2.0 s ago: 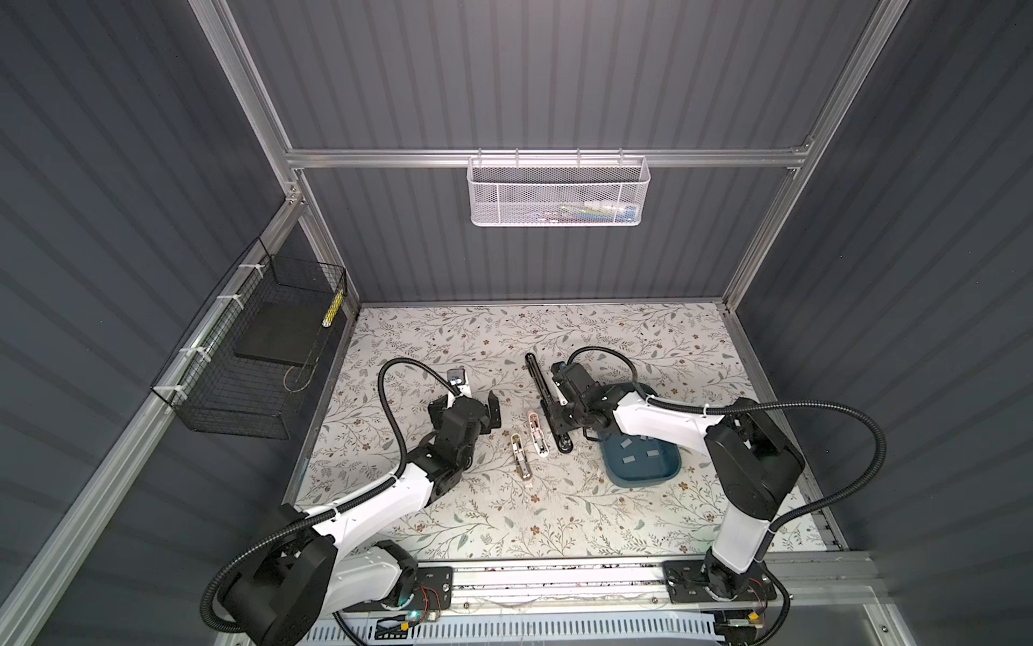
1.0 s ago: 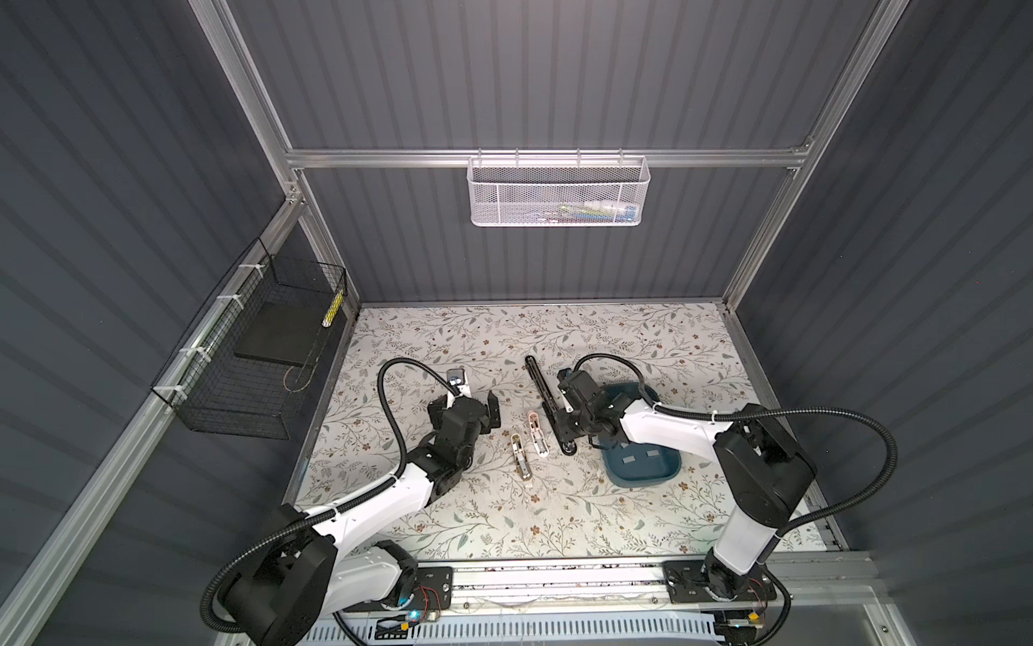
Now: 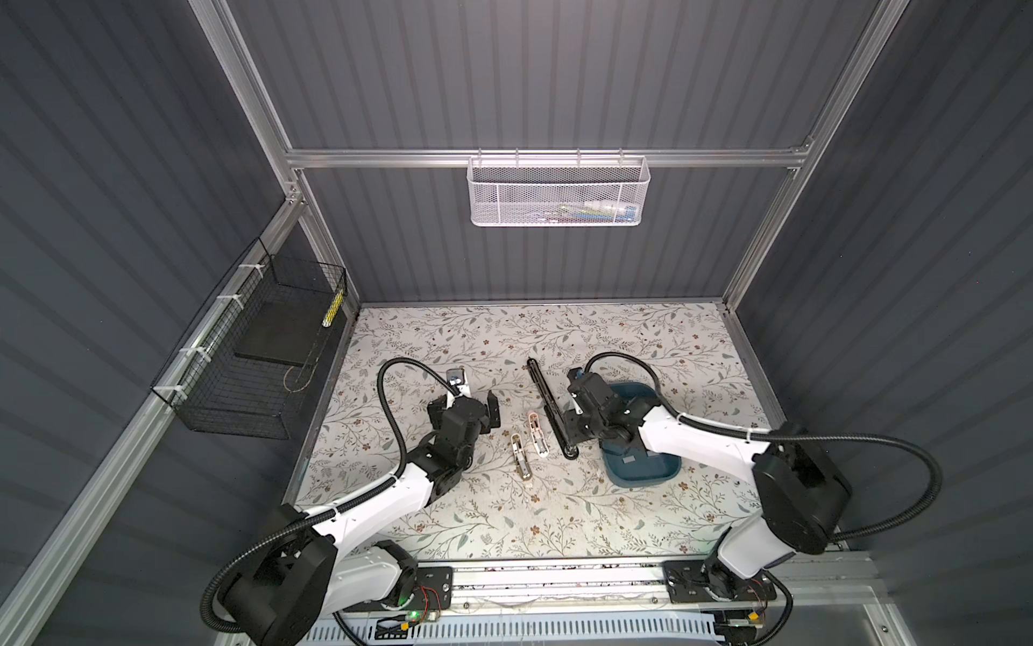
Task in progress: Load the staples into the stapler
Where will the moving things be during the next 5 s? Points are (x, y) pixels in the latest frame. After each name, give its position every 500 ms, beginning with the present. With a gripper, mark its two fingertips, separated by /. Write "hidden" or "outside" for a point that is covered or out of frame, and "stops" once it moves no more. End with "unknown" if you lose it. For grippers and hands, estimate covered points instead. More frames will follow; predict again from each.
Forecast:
robot's right gripper: (565, 424)/(577, 421) (615, 386)/(628, 387) (612, 408)/(625, 409) (610, 412)/(624, 414) (611, 418)/(626, 420) (615, 418)/(627, 419) (613, 416)/(624, 417) (613, 414)/(622, 415) (615, 413)/(621, 413) (616, 412)/(620, 413) (624, 403)/(628, 404)

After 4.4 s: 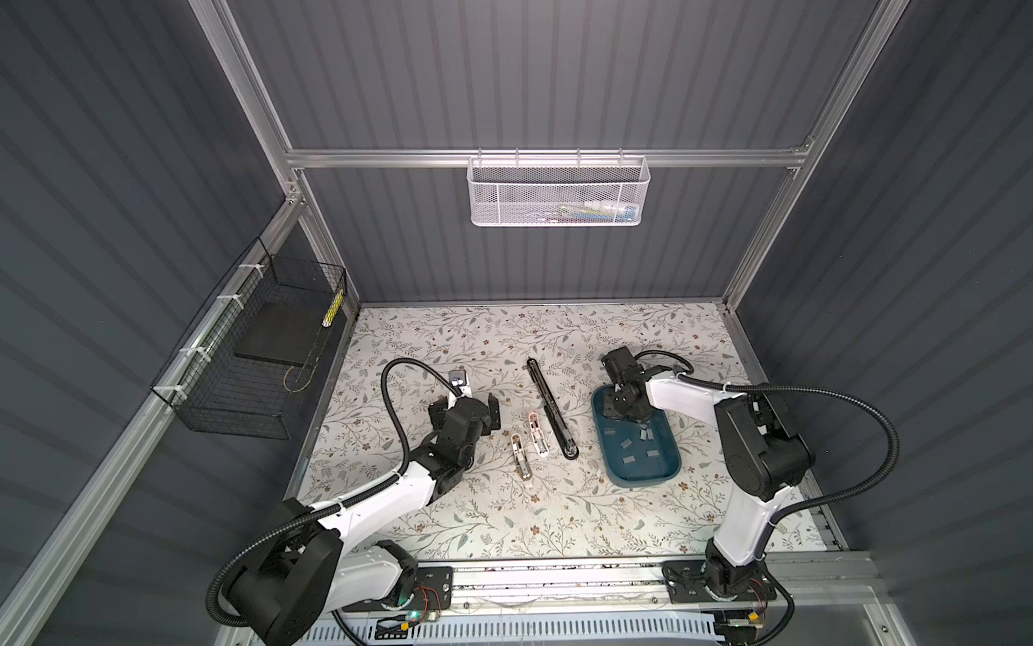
robot's left gripper: (448, 399)/(490, 396) (459, 390)/(501, 385) (440, 425)/(480, 425) (435, 428)/(477, 426) (451, 431)/(491, 436) stops
robot's right gripper: (615, 412)/(620, 413) (623, 406)/(628, 406) (626, 377)/(630, 377) (612, 363)/(616, 363) (566, 404)/(569, 403) (537, 422)/(541, 421) (536, 427)/(540, 425) stops

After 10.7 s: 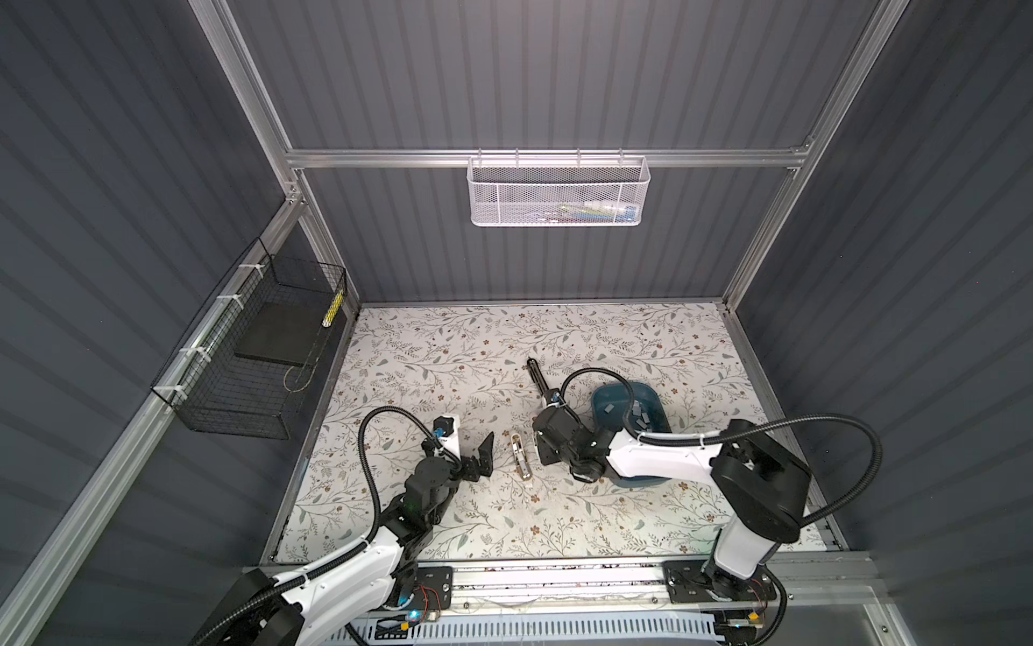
robot's left gripper: (452, 428)/(491, 434) (453, 412)/(494, 415) (440, 407)/(481, 406) stops
robot's right gripper: (542, 437)/(553, 435) (593, 403)/(604, 403) (616, 412)/(625, 413) (604, 400)/(617, 402) (608, 405)/(623, 407) (611, 408)/(626, 410) (601, 405)/(622, 408) (609, 407)/(623, 409) stops

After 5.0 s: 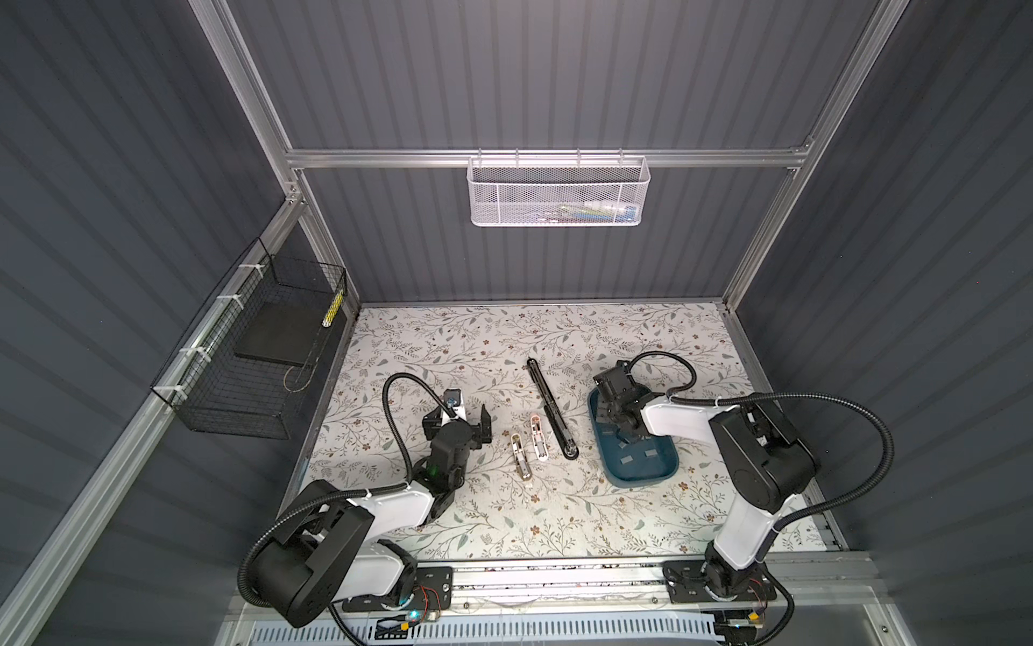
robot's left gripper: (442, 407)/(483, 407) (442, 407)/(483, 407) (442, 407)/(483, 407) (450, 416)/(491, 417) (458, 437)/(495, 440) stops
robot's right gripper: (609, 407)/(616, 408) (610, 406)/(616, 407) (614, 400)/(618, 401) (585, 405)/(589, 405) (540, 436)/(545, 434) (532, 440)/(536, 439) (520, 458)/(524, 456) stops

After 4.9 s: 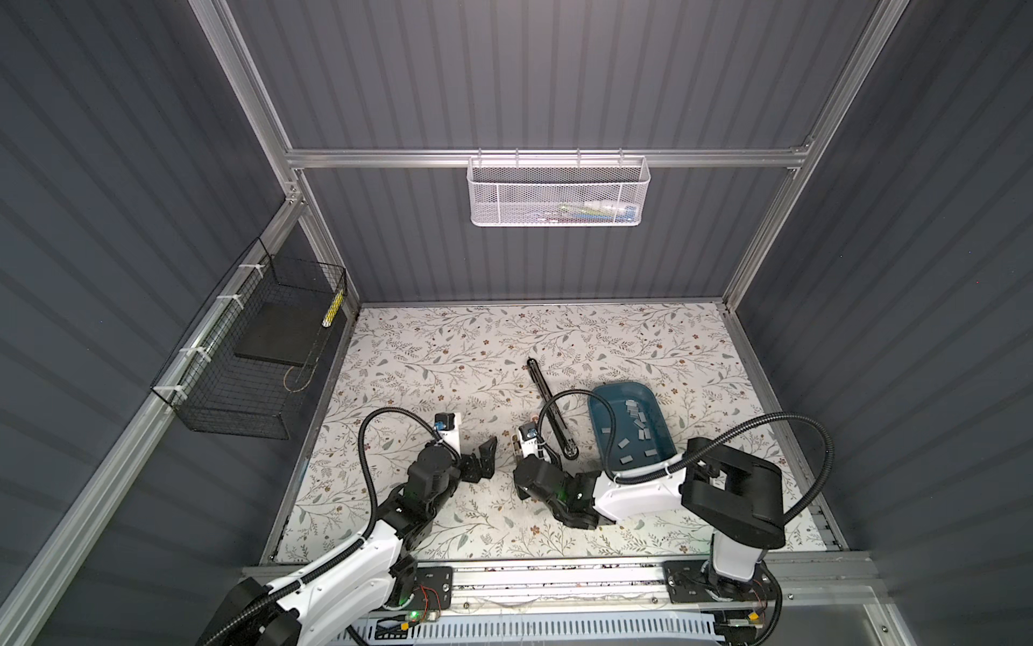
robot's right gripper: (517, 458)/(521, 456) (518, 459)/(522, 457) (519, 460)/(523, 458) (519, 460)/(523, 458) (520, 463)/(524, 461) (520, 468)/(533, 463) (522, 462)/(535, 457) (524, 463)/(534, 459) (524, 470)/(543, 461) (519, 478)/(535, 469) (523, 477)/(534, 469)

